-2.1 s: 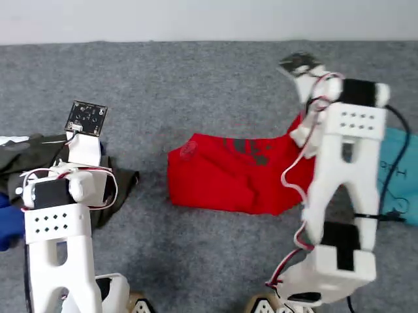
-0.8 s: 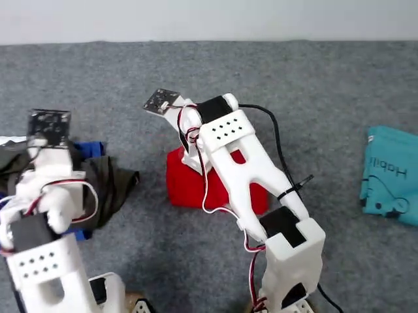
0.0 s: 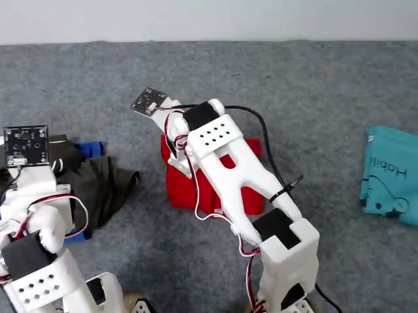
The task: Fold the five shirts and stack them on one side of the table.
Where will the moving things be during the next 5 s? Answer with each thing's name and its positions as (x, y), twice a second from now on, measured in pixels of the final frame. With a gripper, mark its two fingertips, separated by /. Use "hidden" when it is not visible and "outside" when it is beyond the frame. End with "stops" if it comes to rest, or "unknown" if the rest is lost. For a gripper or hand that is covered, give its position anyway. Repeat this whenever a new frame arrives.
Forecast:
red shirt: (213, 175) (212, 175) (212, 176) (211, 177) (210, 177) (211, 177) (211, 177) (212, 179) (219, 183) (239, 187) (250, 183)
left gripper: (68, 213)/(63, 215) (64, 213)/(59, 216) (57, 215)/(52, 218) (51, 218)/(46, 220) stops
right gripper: (187, 176)/(202, 163) (225, 170)/(240, 160) (230, 175)/(246, 164) (236, 180)/(253, 168) (239, 184)/(257, 172) (237, 187)/(256, 174) (234, 191)/(256, 177) (234, 198)/(258, 182) (244, 203)/(269, 187) (270, 199)/(288, 182) (283, 183)/(297, 165)

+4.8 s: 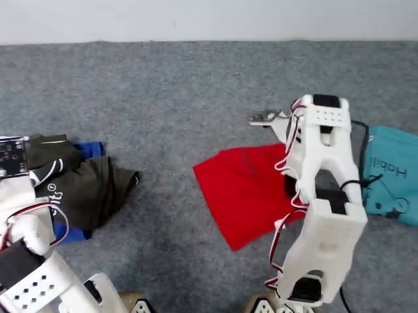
red shirt: (257, 190) (241, 172) (245, 166) (247, 166) stops
right gripper: (290, 197)/(302, 175) (271, 162)/(288, 150) (290, 142)/(305, 132) (265, 140)/(283, 132) (236, 160)/(256, 150) (240, 154)/(262, 148) (243, 156)/(266, 154) (245, 158)/(270, 160) (251, 161)/(274, 168) (252, 163)/(272, 169) (260, 162)/(270, 164)

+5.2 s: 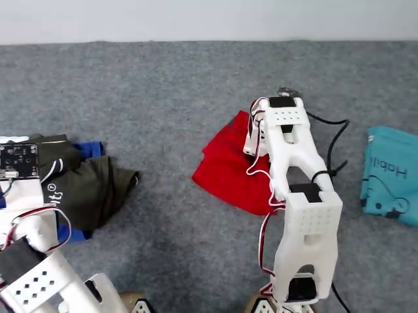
red shirt: (249, 164) (309, 161) (369, 159) (395, 164) (398, 170) stops
dark olive printed shirt: (65, 179) (65, 179) (65, 179) (65, 179) (65, 179) (65, 179) (65, 179) (65, 179) (65, 179) (65, 170) (85, 155)
blue shirt: (46, 205) (46, 205) (46, 205) (46, 205) (46, 205) (46, 205) (46, 205) (46, 205) (46, 205) (45, 204) (57, 205)
left gripper: (54, 222)/(49, 224) (54, 222)/(49, 224) (54, 222)/(49, 224) (54, 222)/(49, 224) (54, 222)/(49, 224) (54, 222)/(48, 224) (52, 222)/(46, 224) (61, 217)/(47, 215) (81, 210)/(61, 201) (89, 194)/(80, 187) (114, 172)/(109, 170)
right gripper: (265, 161)/(270, 162) (322, 157)/(327, 159) (379, 153)/(385, 155) (410, 158)/(413, 161) (417, 169)/(417, 173) (417, 177)/(417, 183) (400, 181)/(408, 189) (360, 189)/(378, 197) (336, 206)/(354, 212) (330, 218)/(348, 224) (329, 224)/(346, 230)

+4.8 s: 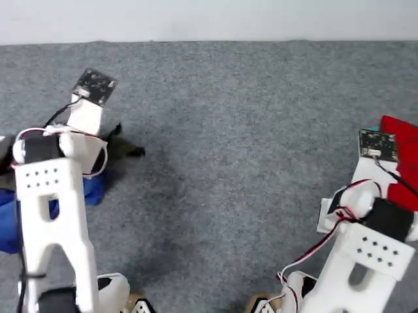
dark olive printed shirt: (63, 156) (114, 157) (146, 173) (146, 173) (146, 174) (144, 175) (144, 175) stops
blue shirt: (44, 203) (78, 208) (108, 215) (108, 215) (108, 216) (108, 216) (109, 217) (108, 217) (96, 209) (76, 205) (46, 207)
left gripper: (95, 169)/(90, 166) (138, 183)/(131, 178) (156, 213)/(139, 197) (139, 234)/(119, 212) (108, 230)/(97, 217) (63, 217)/(58, 216) (60, 226)/(50, 223) (101, 240)/(81, 226) (58, 212)/(48, 208) (28, 198)/(24, 200) (18, 205)/(13, 206)

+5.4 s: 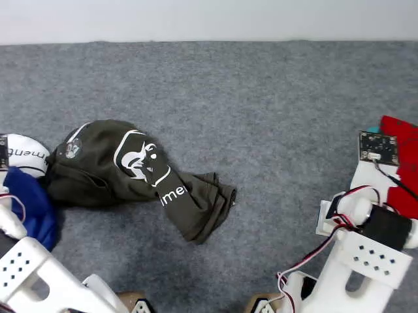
dark olive printed shirt: (139, 177) (139, 177) (139, 177) (139, 177) (139, 177) (139, 177) (140, 177) (154, 176) (175, 168) (190, 167) (198, 164)
left gripper: (9, 210)/(4, 212) (23, 209)/(10, 211) (42, 208)/(27, 212) (52, 208)/(38, 214) (52, 207)/(38, 213) (54, 206)/(40, 212) (55, 206)/(41, 211) (61, 201)/(44, 207) (78, 192)/(54, 201) (98, 196)/(69, 201) (110, 198)/(80, 197)
right gripper: (328, 226)/(346, 231) (328, 226)/(346, 231) (301, 218)/(319, 217) (257, 204)/(275, 197) (222, 202)/(239, 193) (208, 198)/(217, 192) (207, 194)/(211, 190) (243, 177)/(248, 173) (281, 145)/(285, 141) (288, 134)/(292, 130) (289, 108)/(293, 104)

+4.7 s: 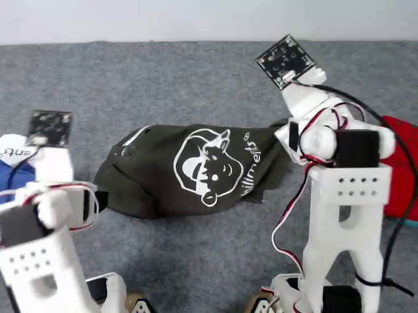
dark olive printed shirt: (194, 170) (198, 161) (202, 158) (206, 159) (206, 159) (206, 159) (207, 159) (209, 159) (211, 159) stops
left gripper: (106, 200)/(75, 203) (108, 195)/(79, 195) (94, 191)/(65, 194) (74, 188)/(46, 194) (72, 185)/(45, 192) (73, 186)/(46, 193) (74, 188)/(47, 194) (91, 188)/(66, 188) (118, 188)/(96, 176) (133, 186)/(116, 170) (131, 182)/(118, 171)
right gripper: (287, 136)/(291, 132) (287, 102)/(291, 98) (281, 114)/(290, 106) (273, 158)/(288, 145) (258, 187)/(274, 174) (254, 194)/(264, 187) (265, 191)/(270, 187) (277, 188)/(282, 184) (285, 183)/(290, 179) (291, 181)/(295, 177) (291, 181)/(295, 177)

